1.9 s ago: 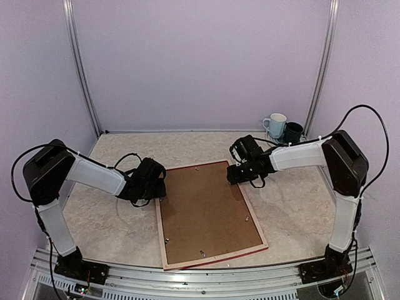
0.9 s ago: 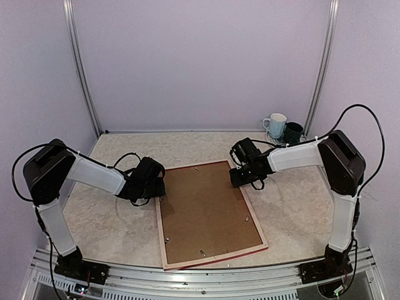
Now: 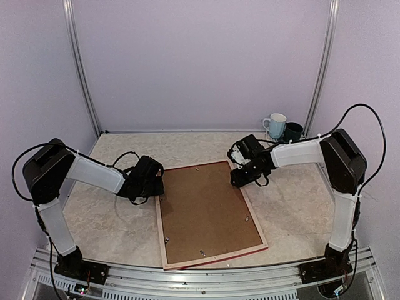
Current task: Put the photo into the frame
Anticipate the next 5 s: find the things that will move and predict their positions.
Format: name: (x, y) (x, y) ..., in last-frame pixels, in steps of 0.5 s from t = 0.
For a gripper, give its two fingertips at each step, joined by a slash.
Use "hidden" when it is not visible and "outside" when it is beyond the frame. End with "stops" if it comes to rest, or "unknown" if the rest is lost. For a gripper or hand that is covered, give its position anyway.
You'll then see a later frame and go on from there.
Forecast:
wooden picture frame with brown backing: (204, 211) (205, 210) (205, 210) (206, 209) (206, 209) (206, 209) (208, 212) stops
robot's left gripper: (152, 187)/(161, 186) (152, 186)/(161, 185) (152, 186)/(161, 185) (152, 186)/(162, 185) (152, 186)/(162, 185) (152, 186)/(162, 185) (154, 182)/(165, 181) (148, 189)/(162, 189) (157, 200)/(169, 201) (158, 201)/(168, 202) (159, 200)/(166, 201)
robot's right gripper: (233, 183)/(241, 179) (235, 182)/(240, 180) (236, 180)/(241, 179) (235, 180)/(244, 179) (233, 170)/(246, 167) (231, 181)/(241, 178) (240, 184)/(243, 184) (245, 187)/(248, 188) stops

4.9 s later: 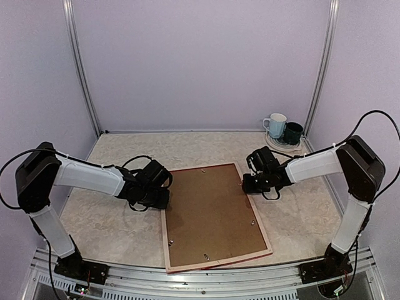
wooden picture frame with brown backing: (209, 214) (208, 212) (208, 209) (208, 209) (207, 209) (207, 209) (206, 209) (205, 208) (201, 206) stops
robot's left gripper: (159, 200)/(166, 201) (160, 197)/(164, 198) (162, 194)/(166, 194) (162, 190)/(168, 190) (162, 181)/(174, 181) (154, 197)/(166, 198) (159, 194)/(164, 195) (160, 192)/(165, 193) (157, 187)/(166, 188) (151, 187)/(168, 189) (144, 216)/(159, 218)
robot's right gripper: (244, 187)/(247, 187) (244, 186)/(247, 187) (244, 186)/(247, 186) (245, 186)/(248, 186) (242, 185)/(245, 185) (242, 185)/(245, 186) (242, 185)/(245, 186) (242, 185)/(245, 185) (236, 179)/(243, 180) (234, 174)/(247, 174) (240, 203)/(253, 200)

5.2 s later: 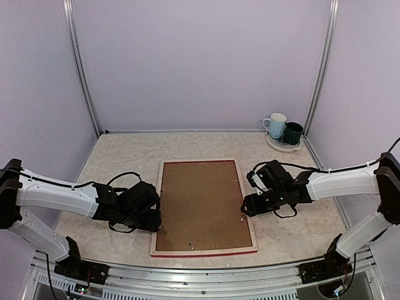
robot's left gripper: (146, 220)/(161, 222) (150, 225)/(162, 227) (152, 227)/(161, 229) (154, 227)/(160, 229) (154, 227)/(159, 228) (153, 224)/(158, 224) (154, 221)/(159, 221) (149, 216)/(159, 216) (146, 213)/(160, 213) (157, 202)/(170, 203) (204, 205)/(217, 208)

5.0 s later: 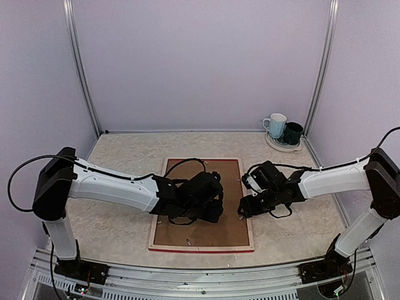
robot's left gripper: (210, 208)/(222, 211) (215, 218)/(225, 221) (216, 220)/(227, 223) (216, 220)/(226, 222) (217, 219)/(227, 222) stops

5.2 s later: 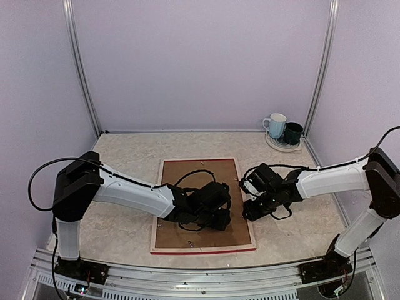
wooden picture frame with brown backing: (201, 204) (201, 204) (199, 205) (196, 205) (193, 206) stops
robot's right gripper: (243, 216)/(249, 213) (243, 216)/(249, 214) (241, 217)/(247, 215) (238, 220)/(245, 217) (236, 219)/(242, 217) (234, 217)/(239, 215) (234, 213)/(243, 209) (230, 217)/(239, 213) stops

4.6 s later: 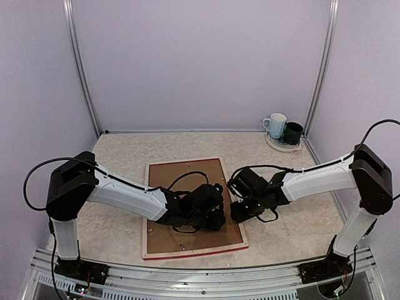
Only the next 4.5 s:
robot's right gripper: (232, 216)/(239, 213) (232, 215)/(238, 213) (229, 205)/(241, 200) (234, 215)/(244, 210) (231, 213)/(239, 210) (234, 207)/(242, 203) (234, 216)/(240, 213) (235, 214)/(240, 212) (234, 211)/(242, 207) (233, 215)/(241, 210)

